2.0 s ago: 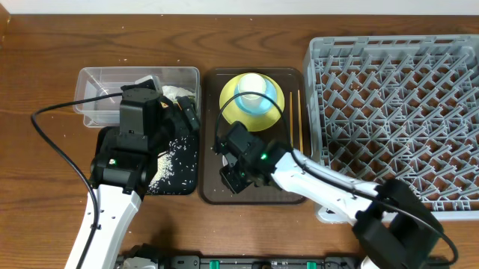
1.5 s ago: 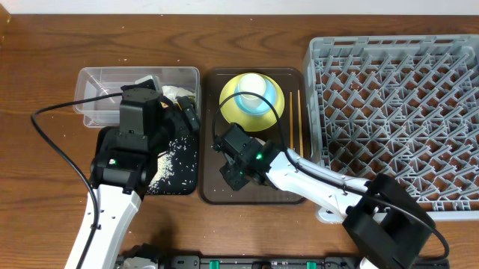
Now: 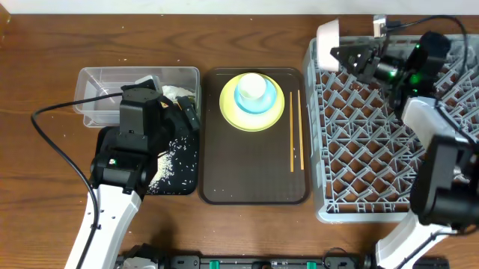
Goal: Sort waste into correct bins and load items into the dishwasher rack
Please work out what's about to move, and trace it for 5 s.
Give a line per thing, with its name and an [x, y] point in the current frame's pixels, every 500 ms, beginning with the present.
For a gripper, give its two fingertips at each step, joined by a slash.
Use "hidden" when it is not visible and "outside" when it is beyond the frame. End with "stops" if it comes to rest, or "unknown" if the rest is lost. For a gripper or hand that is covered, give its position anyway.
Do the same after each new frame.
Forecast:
pink bowl: [328, 46] [337, 54] [348, 61] [358, 67] [358, 89] stops
robot's right gripper: [332, 51]/[332, 51] [331, 65]/[331, 65] [355, 65]/[355, 65] [378, 65]/[377, 66] [404, 66]/[403, 68] [383, 48]/[383, 52] [301, 112]/[311, 112] [270, 133]/[278, 132] [273, 144]/[284, 144] [277, 145]/[289, 146] [283, 142]/[292, 143]

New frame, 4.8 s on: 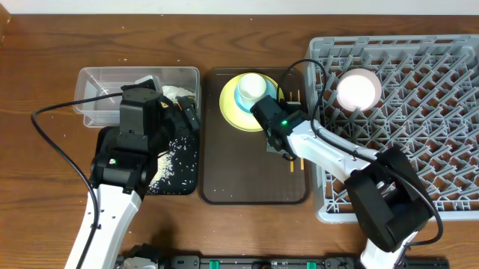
wooden chopstick: [291, 132] [290, 132] [287, 125] [296, 115] [321, 114] [326, 119] [324, 121] [321, 123] [319, 125] stops
robot's right gripper: [283, 142]/[294, 143] [283, 144]/[292, 145] [286, 145]/[286, 145] [303, 119]/[303, 119] [326, 126]/[326, 126] [325, 131]/[325, 131] [323, 131]/[331, 131] [293, 121]/[302, 121] [269, 128]/[281, 127] [282, 143]/[292, 141] [293, 149]/[302, 147]

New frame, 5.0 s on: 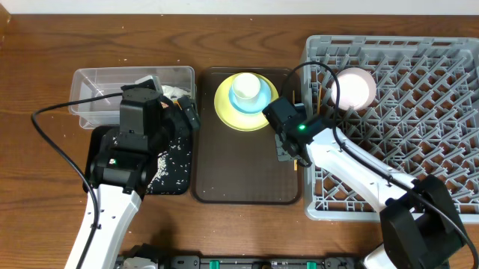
wooden chopstick: [294, 130] [294, 130] [294, 130] [292, 130] [290, 131] [288, 130] [285, 128] [284, 127] [284, 127] [283, 126] [281, 118]
robot's right gripper: [293, 149]/[302, 147] [292, 144]/[302, 143] [278, 130]/[292, 129] [277, 136]/[294, 136] [279, 141]/[294, 144] [281, 144]/[287, 145] [281, 139]/[282, 140] [280, 139]/[283, 139] [280, 139]/[283, 139] [279, 141]/[279, 141] [279, 133]/[279, 133]

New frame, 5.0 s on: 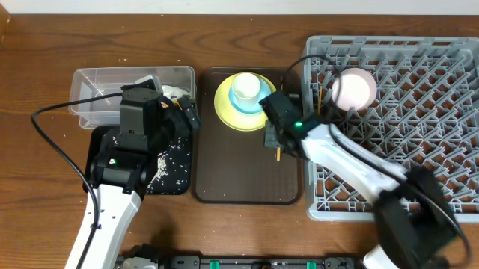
wooden chopstick: [281, 118] [311, 110] [327, 108] [324, 111] [322, 120] [323, 124] stops
robot's right gripper: [279, 133]/[279, 133] [314, 127]/[314, 127] [331, 124]/[331, 124] [322, 128]/[322, 128] [321, 127]/[326, 127] [311, 123]/[315, 123] [280, 63]/[289, 60] [244, 73]/[254, 67] [231, 91]/[239, 84] [236, 99]/[242, 93] [241, 97]/[241, 97]

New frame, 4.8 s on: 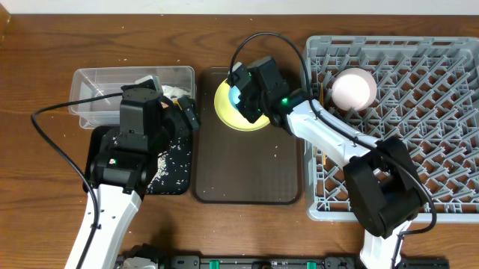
white cup: hidden [252, 81] [305, 110] [326, 117] [328, 111] [337, 114] [346, 117] [348, 127] [348, 129] hidden [348, 129]
robot's right gripper: [241, 98]/[242, 97] [246, 81]/[246, 81] [321, 110]/[321, 110] [340, 120]/[340, 120] [339, 113]/[339, 113] [349, 118]/[349, 118] [359, 128]/[359, 128] [373, 134]/[374, 136] [374, 99]/[379, 100] [261, 104]/[273, 94] [235, 110]/[246, 100]

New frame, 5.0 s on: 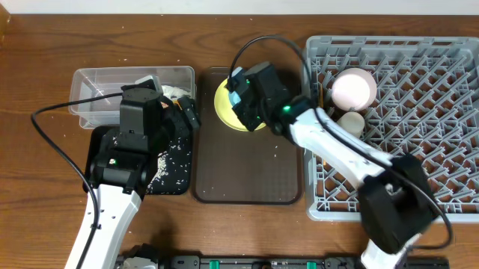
light blue bowl: [250, 95] [250, 95] [247, 96] [244, 97] [244, 96] [243, 96] [243, 96] [243, 96] hidden [324, 47] [368, 54]
robot's right gripper: [235, 110]/[246, 100] [240, 115]/[243, 113] [242, 119]/[247, 114] [242, 118]/[247, 111] [239, 121]/[245, 113] [239, 121]/[244, 114] [238, 118]/[242, 112] [240, 116]/[241, 115] [237, 107]/[237, 107] [300, 48]/[300, 48] [387, 42]/[387, 42]

